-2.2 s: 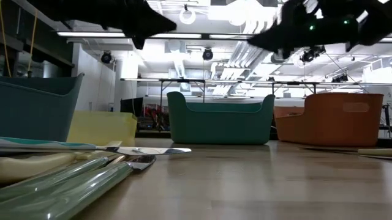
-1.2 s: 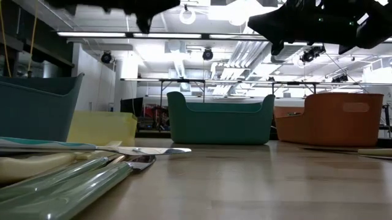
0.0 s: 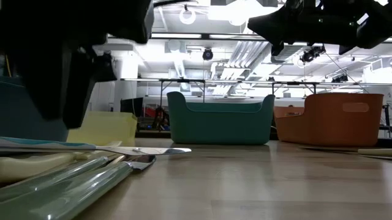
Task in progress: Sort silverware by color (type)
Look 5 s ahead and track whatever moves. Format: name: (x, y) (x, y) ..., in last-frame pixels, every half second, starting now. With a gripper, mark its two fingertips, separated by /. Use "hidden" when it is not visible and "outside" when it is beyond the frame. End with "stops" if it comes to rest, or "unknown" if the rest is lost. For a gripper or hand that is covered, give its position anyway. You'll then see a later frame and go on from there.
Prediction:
knife with teal patterned handle: (92, 147) (92, 147) (92, 147) (97, 146) (100, 146) (118, 93) (160, 39) (192, 27) (197, 38) (197, 41) (197, 43)
robot's left gripper: (72, 129)/(52, 124) (65, 139)/(44, 135) (65, 139)/(43, 136) (58, 155)/(36, 156) (61, 154)/(60, 154) (92, 108)/(92, 108) (172, 1)/(172, 1) (191, 31)/(191, 31) (198, 48)/(199, 48) stops
robot's right gripper: (248, 22)/(247, 25) (248, 25)/(247, 28) (248, 26)/(247, 29) (248, 27)/(247, 30) (247, 27)/(247, 31) (248, 26)/(247, 29) (248, 25)/(247, 28) (247, 24)/(246, 27) (212, 34)/(212, 42) (190, 32)/(192, 42) (193, 37)/(193, 38)

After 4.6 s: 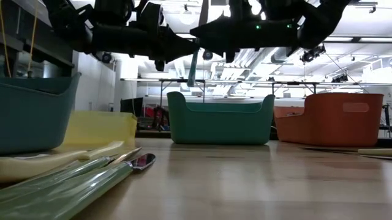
knife with teal patterned handle: (197, 42) (197, 43) (220, 47) (244, 51) (267, 51) (289, 37) (305, 66) (314, 84) hidden hidden hidden
robot's left gripper: (198, 49)/(198, 48) (198, 49)/(198, 49) (192, 50)/(192, 46) (163, 42)/(163, 39) (158, 40)/(159, 36) (158, 39)/(159, 36) (158, 39)/(159, 35) (158, 35)/(159, 32) (158, 31)/(159, 27) stops
robot's right gripper: (191, 34)/(193, 41) (193, 37)/(193, 38) (207, 47)/(207, 47) (256, 57)/(256, 57) (257, 49)/(257, 49) (286, 28)/(286, 28) (320, 66)/(320, 66) (322, 103)/(322, 103) (317, 124)/(317, 124) (313, 130)/(313, 130) (311, 130)/(316, 129)

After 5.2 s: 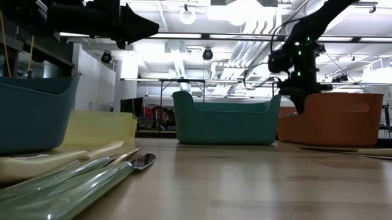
knife with glossy green handle: (80, 189) (80, 189) (80, 189) (80, 189) (80, 189) (80, 189) (80, 189) (80, 189) (82, 190) (92, 190) (96, 190)
knife with glossy green handle: (55, 178) (55, 178) (55, 178) (55, 178) (55, 178) (55, 178) (55, 178) (55, 178) (57, 179) (62, 180) (64, 181)
copper-coloured knife: (89, 174) (89, 174) (89, 174) (89, 174) (89, 174) (89, 174) (89, 174) (89, 174) (90, 174) (95, 175) (97, 175)
robot's left gripper: (158, 31)/(159, 27) (158, 33)/(159, 29) (159, 29)/(159, 25) (160, 25)/(160, 20) (160, 26)/(160, 22) (168, 10)/(167, 4) (135, 3)/outside (68, 90)/(35, 95) (32, 145)/outside (45, 161)/(13, 164) (34, 154)/outside
robot's right gripper: (304, 120)/(312, 119) (287, 73)/(295, 76) (255, 35)/(257, 47) (239, 31)/(239, 40) (240, 29)/(239, 39) (240, 30)/(239, 40) (240, 33)/(240, 43) (240, 36)/(240, 45) (240, 38)/(240, 47) stops

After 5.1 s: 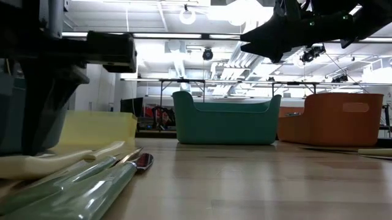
slim silver knife: (26, 159) (26, 159) (26, 159) (27, 158) (27, 144) (89, 82) (171, 31) (197, 35) (200, 48) (205, 52) (206, 53)
knife with glossy green handle: (96, 190) (96, 190) (96, 190) (96, 190) (152, 190) (207, 190) stops
knife with glossy green handle: (64, 181) (64, 181) (64, 181) (64, 181) (90, 181) (116, 180) stops
copper-coloured knife: (97, 175) (97, 175) (97, 175) (97, 175) (125, 179) (148, 183) (145, 183) stops
utensil with thick cream handle: (42, 165) (42, 165) (42, 165) (42, 165) (54, 164) (66, 164) stops
steel knife with cream handle: (70, 169) (70, 169) (70, 169) (70, 169) (79, 173) (88, 178) stops
robot's left gripper: (30, 156)/outside (43, 157)/(11, 158) (30, 170)/outside (17, 176)/(10, 176) (45, 154)/(43, 154) (75, 89)/(74, 89) (201, 3)/(201, 3) (196, 23)/(196, 23) (200, 34)/(200, 33) (209, 38)/(209, 38) (209, 38)/(209, 38)
robot's right gripper: (240, 39)/(240, 48) (241, 40)/(240, 49) (241, 41)/(241, 50) (241, 41)/(241, 50) (241, 41)/(241, 50) (241, 41)/(241, 50) (241, 41)/(241, 50) (236, 27)/(236, 37) (226, 21)/(226, 31) (205, 17)/(206, 28) (206, 24)/(206, 28)

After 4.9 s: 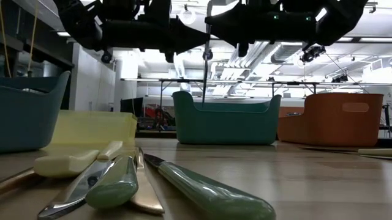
slim silver knife: (206, 53) (206, 53) (212, 50) (218, 47) (224, 45) (244, 47) (243, 31) (271, 33) hidden hidden hidden
robot's left gripper: (209, 38)/(209, 38) (209, 37)/(209, 37) (215, 38)/(215, 37) (214, 40)/(214, 39) (207, 43)/(208, 38) (171, 16)/(170, 10) (170, 19)/(169, 13) stops
robot's right gripper: (205, 22)/(206, 29) (205, 27)/(206, 32) (206, 23)/(205, 30) (205, 28)/(205, 30) (215, 26)/(215, 27) (234, 23)/(234, 24) (234, 22)/(234, 23) (264, 27)/(265, 27) (297, 88)/(298, 88) (303, 113)/(305, 113) (303, 133)/(304, 133)

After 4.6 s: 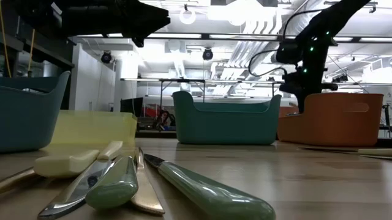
robot's right gripper: (303, 116)/(304, 116) (304, 136)/(305, 136) (301, 137)/(303, 137) (296, 128)/(303, 127) (286, 95)/(292, 95) (261, 43)/(262, 52) (241, 17)/(241, 26) (238, 20)/(238, 28) (238, 19)/(238, 28) (254, 51)/(256, 59) (388, 114)/outside

